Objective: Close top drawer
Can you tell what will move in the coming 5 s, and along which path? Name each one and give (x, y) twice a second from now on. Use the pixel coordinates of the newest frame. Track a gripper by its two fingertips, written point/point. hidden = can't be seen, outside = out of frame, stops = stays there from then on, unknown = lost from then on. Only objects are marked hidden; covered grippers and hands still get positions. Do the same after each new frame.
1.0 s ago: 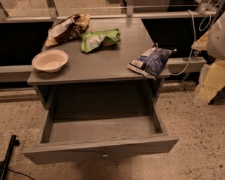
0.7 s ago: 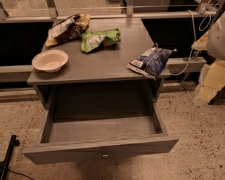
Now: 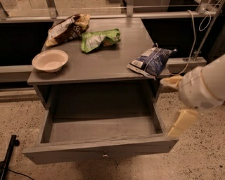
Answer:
gray top drawer: (102, 122) (102, 122) (102, 122) (102, 122) (102, 122) (102, 122) (102, 122) (102, 121) (102, 120) (102, 115) (101, 109)
robot gripper: (161, 82)/(168, 137) (152, 88)/(158, 145) (148, 94)/(156, 149) (140, 118)/(146, 151) (141, 140)/(144, 154) (144, 154)/(146, 160) (145, 158)/(146, 164) (137, 156)/(138, 162) (133, 152)/(134, 155) (132, 146)/(132, 149) (128, 138)/(128, 141)

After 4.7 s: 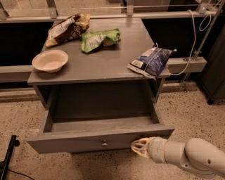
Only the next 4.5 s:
gray top drawer: (102, 114) (101, 106) (101, 103) (101, 102) (101, 100) (101, 98) (101, 95) (101, 92) (101, 90) (101, 90)
robot gripper: (131, 144)/(131, 147) (126, 135)/(126, 138) (122, 130)/(122, 133) (119, 128)/(119, 131) (113, 127)/(113, 131) (106, 126)/(106, 129) (101, 123)/(101, 126) (98, 120)/(98, 123) (96, 119)/(96, 121) (95, 118)/(95, 121)

